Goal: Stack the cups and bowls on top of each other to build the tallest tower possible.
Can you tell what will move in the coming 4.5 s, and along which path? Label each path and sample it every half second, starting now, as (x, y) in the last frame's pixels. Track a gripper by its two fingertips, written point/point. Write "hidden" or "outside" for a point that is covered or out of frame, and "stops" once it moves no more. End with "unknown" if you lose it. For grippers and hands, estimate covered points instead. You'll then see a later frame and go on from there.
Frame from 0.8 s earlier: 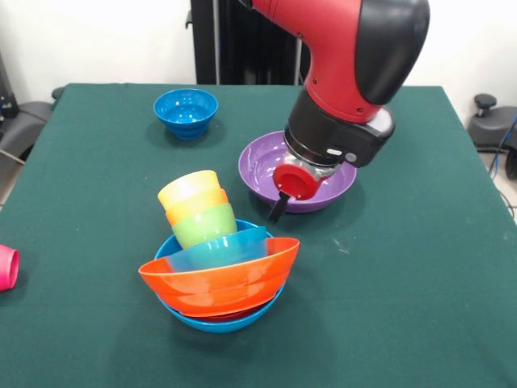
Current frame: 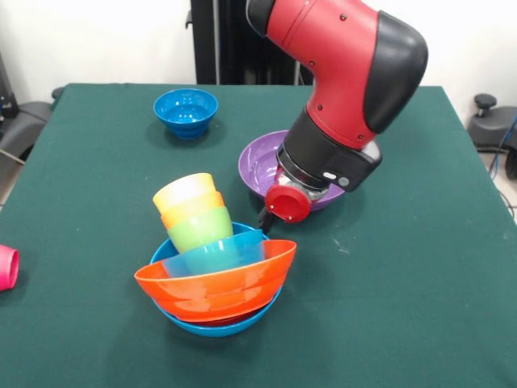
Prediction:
gripper: (251, 238)/(257, 222) (249, 241)/(255, 224) (263, 211)/(270, 195) (278, 187)/(286, 172) (274, 200)/(282, 188) (244, 223)/(254, 212) (214, 223)/(227, 212) (226, 221)/(237, 209) (257, 223)/(265, 210) (255, 224)/(264, 210)

